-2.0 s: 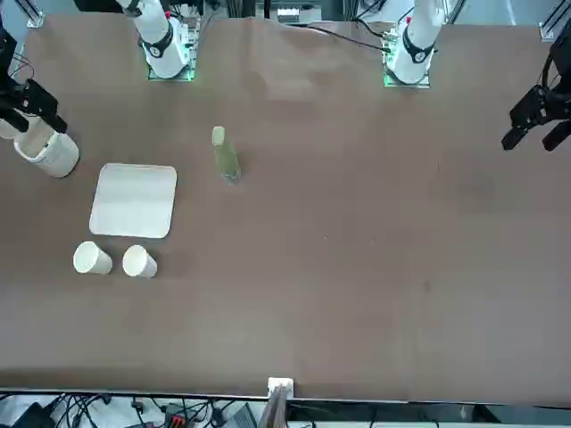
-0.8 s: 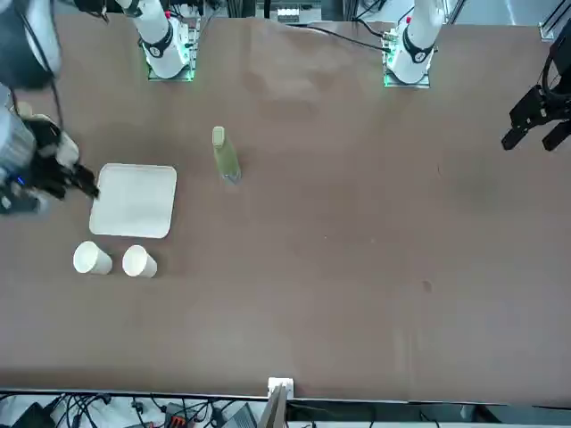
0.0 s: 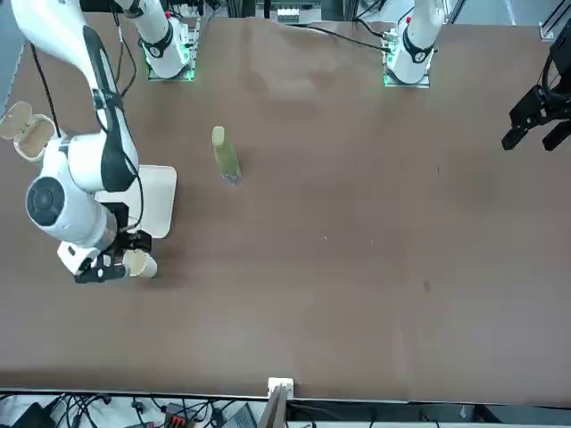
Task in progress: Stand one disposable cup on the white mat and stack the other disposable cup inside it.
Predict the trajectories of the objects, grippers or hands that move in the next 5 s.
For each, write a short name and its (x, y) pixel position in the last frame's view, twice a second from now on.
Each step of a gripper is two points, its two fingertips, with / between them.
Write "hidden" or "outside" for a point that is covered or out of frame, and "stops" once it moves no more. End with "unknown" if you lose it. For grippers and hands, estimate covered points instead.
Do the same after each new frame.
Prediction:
white disposable cup: (139, 261) (139, 261) (139, 262) (136, 257) (125, 233) (113, 208) (112, 194) (121, 195) stops
left gripper: (150, 249)/(121, 252) (155, 259)/(128, 259) (155, 264)/(134, 264) (148, 260)/(142, 260) (137, 235)/(130, 235) (125, 210)/(119, 210) (124, 196)/(118, 196) (130, 197)/(124, 197) (132, 199)/(126, 199) (133, 198)/(121, 198) (126, 198)/(103, 196)

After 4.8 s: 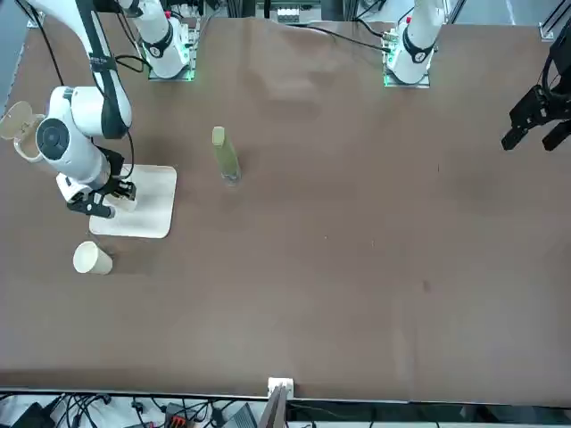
white disposable cup: (92, 258) (92, 258) (92, 258) (92, 258) (92, 258) (92, 258) (92, 259) (91, 262) (72, 254) (55, 233) (58, 206)
left gripper: (135, 198)/(117, 196) (118, 198)/(89, 195) (105, 217)/(74, 216) (98, 235)/(65, 236) (106, 250)/(75, 250) (113, 260)/(83, 261) (111, 261)/(93, 261) (106, 262)/(100, 262) (86, 253)/(80, 253) (69, 231)/(63, 231) (71, 205)/(65, 205)

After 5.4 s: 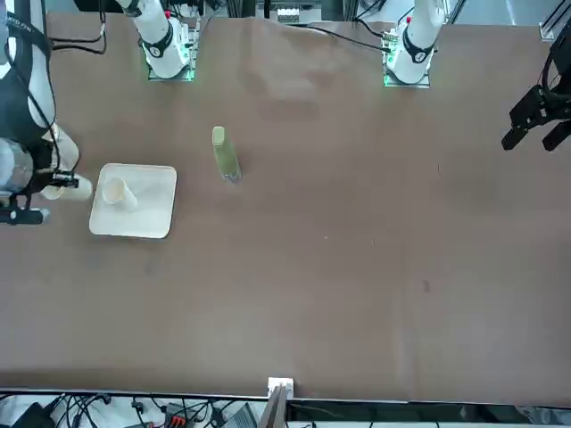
white disposable cup: (66, 185) (92, 181) (98, 181) (101, 182) (103, 183) (107, 185) (111, 187) (116, 189) stops
left gripper: (78, 185)/(71, 185) (101, 180)/(95, 180) (109, 180)/(103, 180) (111, 182)/(105, 182) (113, 183)/(107, 183) (112, 184)/(101, 183) (108, 185)/(89, 184) (104, 187)/(77, 184) (96, 184)/(63, 181) (83, 177)/(47, 174) (74, 170)/(37, 168)

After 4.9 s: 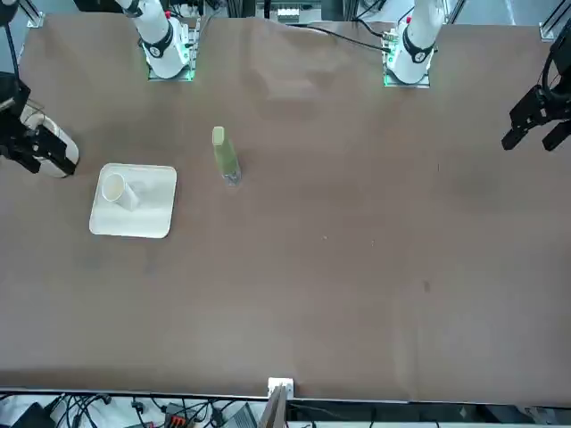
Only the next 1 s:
left gripper: (73, 172)/(37, 170) (76, 163)/(38, 162) (69, 155)/(31, 153)

